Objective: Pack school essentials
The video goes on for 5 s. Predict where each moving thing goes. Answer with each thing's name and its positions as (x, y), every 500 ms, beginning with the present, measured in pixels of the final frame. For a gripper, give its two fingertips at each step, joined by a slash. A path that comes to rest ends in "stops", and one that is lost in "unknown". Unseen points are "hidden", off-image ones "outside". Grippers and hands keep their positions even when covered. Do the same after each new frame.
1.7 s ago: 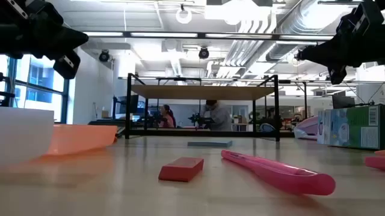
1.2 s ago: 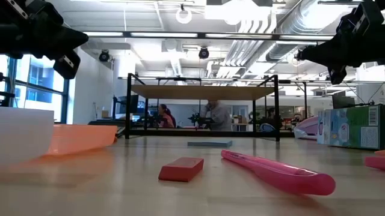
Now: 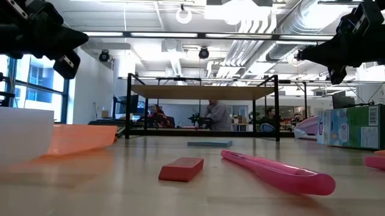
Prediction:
robot's left gripper: (84, 31)/(84, 31) (84, 31)/(84, 31) (84, 31)/(84, 31) (90, 36)/(86, 30) (96, 33)/(90, 17) outside (101, 34)/(98, 27) (98, 78)/(93, 76) (99, 105)/(95, 106) (98, 121)/(93, 123) (97, 131)/(92, 134)

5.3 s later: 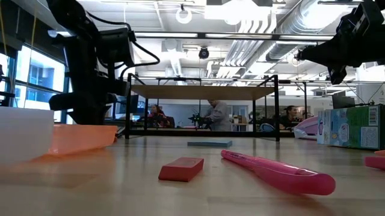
red-handled scissors: hidden hidden hidden (73, 98) (56, 37) (22, 26) (6, 82) (5, 83) hidden hidden hidden
robot's left gripper: (96, 136)/(92, 139) (94, 137)/(93, 138) (92, 122)/(91, 122) (97, 99)/(96, 99) (93, 31)/(93, 29) (22, 6)/(17, 0) outside outside outside outside (48, 39)/(38, 23)

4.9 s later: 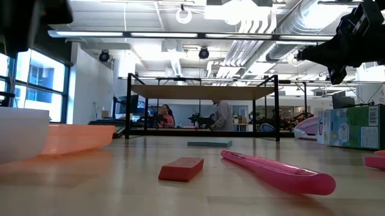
translucent white pencil box: (20, 135) (20, 135) (20, 135) (20, 135) (20, 135) (20, 135) (20, 135) (20, 135) (24, 136) (50, 141) (68, 140)
orange plastic lid: (72, 139) (72, 139) (72, 139) (72, 139) (72, 139) (72, 139) (72, 139) (72, 139) (77, 139) (100, 139) (114, 138)
robot's left gripper: (26, 37)/(7, 18) (97, 43)/(99, 32) (109, 20)/(114, 7) outside outside outside outside outside outside outside (50, 122)/(47, 123)
robot's right gripper: (300, 56)/(300, 56) (300, 56)/(300, 56) (300, 54)/(300, 54) (301, 29)/(301, 29) (304, 17)/(304, 17) (301, 10)/(301, 10) outside (275, 6)/(275, 6) stops

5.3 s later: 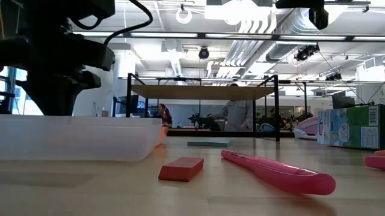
robot's left gripper: (61, 123)/(58, 123) (64, 122)/(55, 123) (69, 97)/(59, 96) (97, 44)/(91, 39) outside (109, 2)/outside (107, 6)/outside (101, 6)/outside (101, 6)/outside (91, 16)/(87, 7) (90, 17)/(87, 8)
robot's right gripper: (275, 5)/(275, 5) (275, 3)/(276, 9) outside/(277, 5) outside outside outside outside/(257, 10) (260, 21)/(270, 33) outside outside/(239, 14) (236, 65)/(253, 76)

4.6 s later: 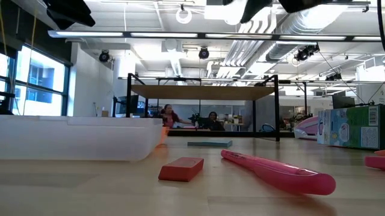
pink highlighter pen: (280, 173) (280, 173) (280, 173) (275, 172) (267, 170) (266, 168) (249, 143) (192, 82) (123, 44) (103, 65) (96, 89)
robot's left gripper: (91, 16)/(87, 7) (90, 17)/(87, 8) (90, 17)/(87, 8) (90, 18)/(87, 9) (89, 19)/(86, 11) (77, 27)/(72, 18) (59, 24)/(48, 15) (51, 33)/(37, 25) (54, 34)/(43, 26) (46, 46)/(40, 39) (45, 47)/(39, 40)
robot's right gripper: (230, 8)/(245, 23) (238, 78)/(256, 88) (280, 159)/(299, 162) (264, 164)/(286, 169) (253, 185)/(276, 187) (267, 189)/(274, 190) (247, 164)/(255, 166) (187, 65)/(193, 68) (116, 44)/(120, 47) (116, 69)/(119, 71) (110, 104)/(113, 106)

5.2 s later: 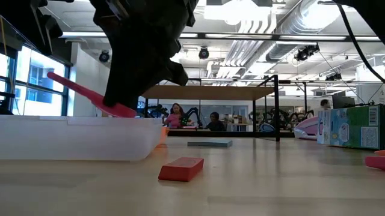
pink highlighter pen: (94, 98) (81, 151) stops
robot's left gripper: (46, 47)/(39, 40) (42, 46)/(34, 39) (40, 47)/(29, 37) (60, 33)/(43, 16) (79, 40)/(63, 20) (109, 36)/(94, 19) (144, 15)/outside (158, 6)/outside (170, 8)/outside (192, 35)/(196, 25) (198, 50)/(203, 41)
robot's right gripper: (110, 104)/(113, 106) (103, 94)/(124, 106) (136, 42)/(154, 52) (190, 17)/(204, 24) outside outside outside outside outside outside/(299, 1) outside/(298, 5)

